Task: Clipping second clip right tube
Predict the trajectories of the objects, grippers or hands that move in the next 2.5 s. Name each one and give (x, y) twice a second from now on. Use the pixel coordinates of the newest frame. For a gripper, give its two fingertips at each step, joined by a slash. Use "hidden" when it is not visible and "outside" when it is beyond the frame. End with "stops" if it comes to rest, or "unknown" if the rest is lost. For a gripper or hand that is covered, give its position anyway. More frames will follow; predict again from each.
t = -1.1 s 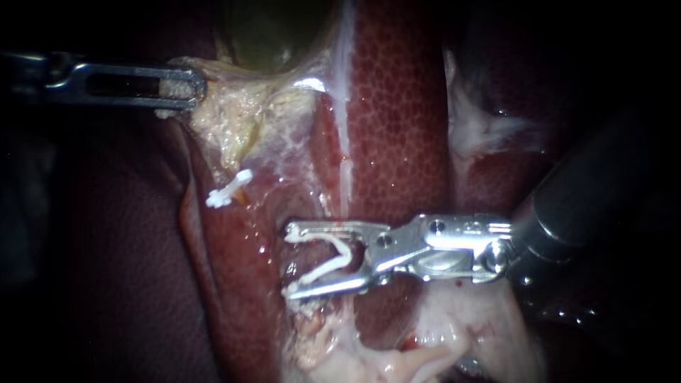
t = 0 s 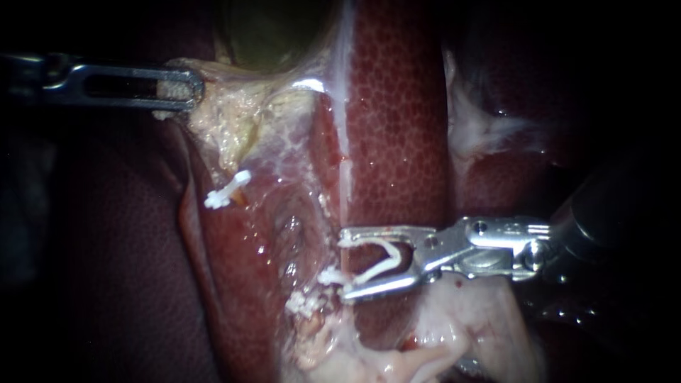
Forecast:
white surgical clip: (376, 263) (369, 264) (361, 265) (354, 267) (345, 268) (336, 270)
right gripper: (342, 235)/(343, 297) (337, 238)/(337, 296) (332, 240)/(331, 295) (325, 246)/(323, 291) (316, 253)/(315, 284) (307, 260)/(306, 277)

